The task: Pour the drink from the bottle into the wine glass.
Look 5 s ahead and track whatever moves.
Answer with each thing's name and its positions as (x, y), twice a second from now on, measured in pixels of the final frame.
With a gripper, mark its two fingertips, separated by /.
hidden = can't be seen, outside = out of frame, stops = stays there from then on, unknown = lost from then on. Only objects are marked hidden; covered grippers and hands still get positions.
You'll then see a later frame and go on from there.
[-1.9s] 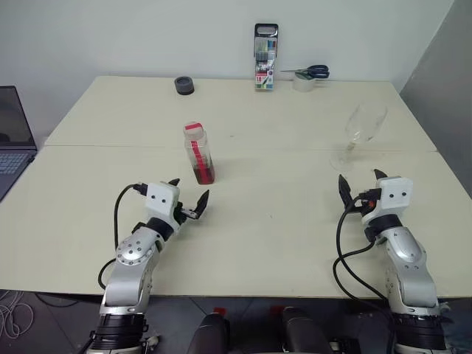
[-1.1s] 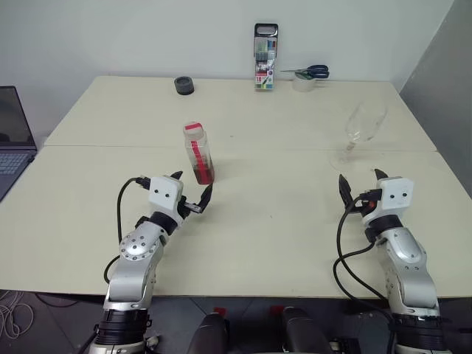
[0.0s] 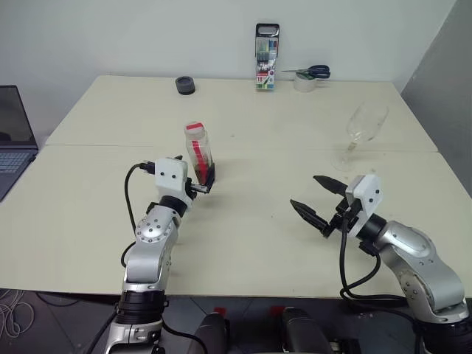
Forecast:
clear bottle with red stripe: (199, 154) (199, 154) (199, 154) (201, 155) (202, 159) (236, 173) (263, 188) (265, 192) (265, 192) (270, 187) (277, 181)
white bottle cap with red stripe: (193, 130) (193, 130) (193, 130) (195, 131) (196, 135) (236, 150) (267, 165) (269, 170) (270, 171) (274, 165) (282, 157)
left gripper: (181, 156)/(214, 162) (182, 146)/(216, 150) (186, 139)/(221, 142) (189, 137)/(215, 138) (191, 139)/(214, 142) (241, 155)/(255, 165) (278, 173)/(283, 188) (280, 178)/(284, 194) (280, 179)/(286, 194) (285, 173)/(290, 188) (293, 166)/(299, 181)
right gripper: (290, 200)/(313, 176) (288, 204)/(308, 176) (285, 195)/(302, 165) (285, 195)/(301, 166) (283, 193)/(300, 164) (281, 178)/(303, 151) (265, 172)/(289, 146) (253, 171)/(270, 152) (253, 173)/(264, 156) (265, 179)/(280, 151) (267, 165)/(294, 147)

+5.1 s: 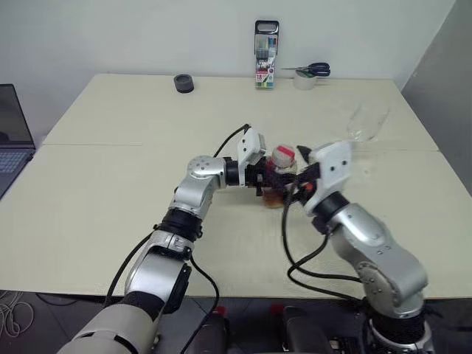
clear bottle with red stripe: (279, 179) (275, 181) (271, 182) (267, 184) (269, 182) (275, 181) (276, 181) (275, 181) stops
white bottle cap with red stripe: (283, 156) (279, 158) (275, 160) (271, 163) (274, 160) (280, 158) (281, 158) (281, 159) (280, 161) stops
left gripper: (294, 164)/(301, 179) (290, 167)/(296, 181) (286, 169)/(292, 183) (281, 172)/(286, 187) (282, 168)/(289, 182) (290, 168)/(296, 183) (290, 168)/(296, 184) (289, 170)/(296, 185) (289, 172)/(294, 187) stops
right gripper: (266, 161)/(296, 146) (263, 161)/(288, 147) (259, 160)/(279, 148) (255, 165)/(266, 150) (277, 171)/(299, 142) (260, 162)/(291, 144) (262, 152)/(283, 143) (262, 153)/(283, 141) (261, 158)/(285, 141) (261, 163)/(287, 141) (264, 170)/(290, 146)

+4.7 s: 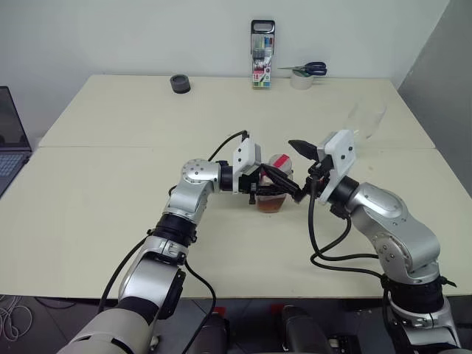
right gripper: (261, 164)/(288, 142) (265, 175)/(291, 149) (265, 176)/(292, 149) (263, 165)/(291, 142) (266, 164)/(294, 142) (268, 166)/(297, 144) (270, 167)/(298, 145) (270, 168)/(299, 146) (271, 171)/(300, 148) stops

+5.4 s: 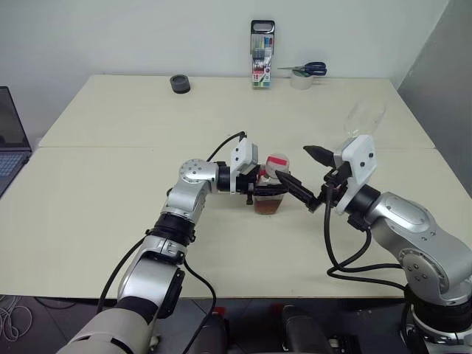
white bottle cap with red stripe: (277, 164) (277, 164) (277, 164) (277, 164) (278, 164) (282, 165) (282, 167) (282, 166) (282, 166) (299, 164) (332, 215)
right gripper: (275, 171)/(303, 148) (276, 173)/(304, 149) (272, 176)/(297, 151) (264, 171)/(284, 151) (264, 166)/(277, 153) (268, 167)/(281, 153) (268, 172)/(279, 155) (267, 171)/(278, 154) (266, 170)/(277, 153) (284, 163)/(296, 151) (319, 209)/(339, 200)

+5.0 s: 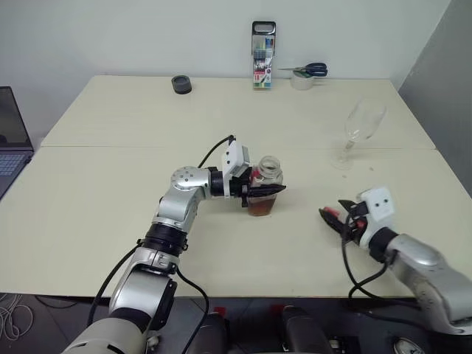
clear bottle with red stripe: (265, 187) (229, 170) (187, 155) (169, 150) (168, 152) (168, 152) (168, 152) (167, 152) (165, 153) (162, 154) (158, 155)
clear wine glass: (359, 135) (359, 135) (359, 135) (359, 135) (359, 135) (359, 135) (359, 135) (359, 135) (358, 134) (354, 132) (337, 133)
left gripper: (279, 173)/(286, 187) (234, 154)/(248, 163) (181, 136)/(201, 140) (160, 133)/(188, 137) (157, 145)/(191, 150) (153, 158)/(185, 163) (168, 170)/(196, 180) (210, 173)/(229, 193) (243, 176)/(255, 204) (245, 173)/(256, 202) (238, 174)/(251, 201)
right gripper: (319, 209)/(339, 200) (287, 211)/(310, 195) (252, 201)/(271, 177) (238, 198)/(254, 171) (239, 201)/(255, 173) (250, 208)/(267, 181) (272, 203)/(293, 181) (305, 175)/(332, 163) (332, 151)/(362, 147) (334, 144)/(357, 142) (323, 147)/(332, 145)

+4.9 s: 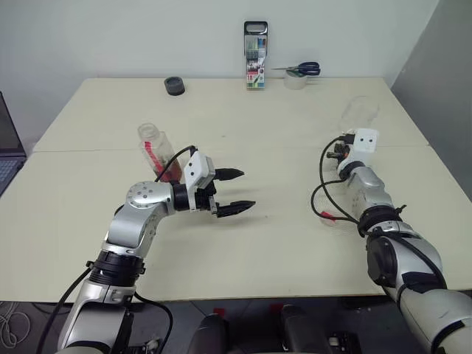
white bottle cap with red stripe: (327, 218) (318, 216) hidden hidden hidden hidden hidden hidden hidden hidden hidden
clear wine glass: (352, 130) (287, 145) (251, 156) (249, 157) (249, 157) (253, 157) stops
left gripper: (244, 173)/(256, 202) (216, 173)/(234, 198) (201, 170)/(222, 193) (206, 161)/(227, 184) (197, 155)/(222, 176) (162, 175)/(192, 187) (151, 166)/(181, 178) (149, 158)/(180, 170) (148, 152)/(179, 164) (149, 148)/(180, 159) (150, 145)/(181, 155)
right gripper: (338, 144)/(347, 142) (271, 160)/(280, 156) (241, 172)/(249, 167) (232, 180)/(254, 165) (254, 193)/(272, 173) (262, 220)/(277, 189) (259, 229)/(273, 194) (257, 232)/(271, 195) (255, 234)/(270, 197) (250, 220)/(267, 183) (249, 213)/(266, 176)

